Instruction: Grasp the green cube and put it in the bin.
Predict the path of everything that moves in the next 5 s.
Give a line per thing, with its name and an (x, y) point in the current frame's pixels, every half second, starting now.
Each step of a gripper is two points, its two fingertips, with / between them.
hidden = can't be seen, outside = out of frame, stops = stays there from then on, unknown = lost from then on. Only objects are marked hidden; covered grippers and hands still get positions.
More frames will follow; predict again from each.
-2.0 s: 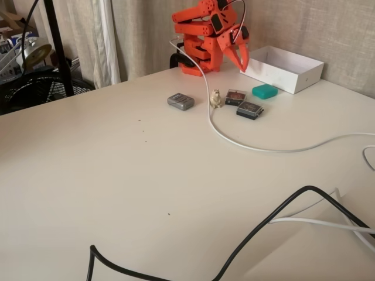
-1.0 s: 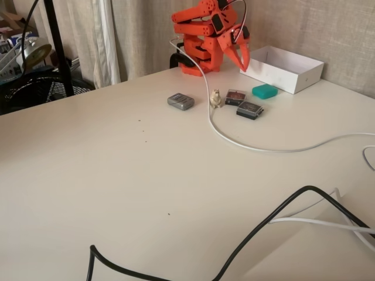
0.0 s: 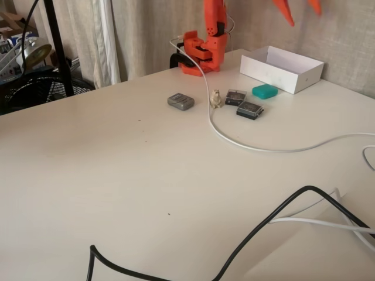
teal green block: (265, 91) (265, 91) (265, 91) (265, 91) (265, 91) (266, 92) (269, 86) (286, 56) (288, 53) (284, 65) (283, 73)
orange robot gripper: (293, 26)/(320, 15) (277, 50)/(300, 48) (261, 75)/(281, 82) (255, 85)/(274, 95) (255, 89)/(274, 100) (258, 88)/(274, 98) (261, 84)/(277, 91) (277, 59)/(294, 55) (278, 59)/(295, 50) (277, 67)/(295, 57) (274, 69)/(290, 60)

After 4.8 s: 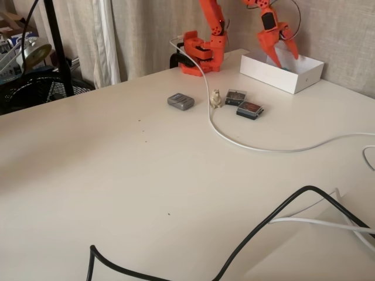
orange robot gripper: (281, 68)/(297, 59) (265, 69)/(280, 61) (250, 70)/(262, 63) (246, 71)/(253, 67) (244, 71)/(246, 71) stops

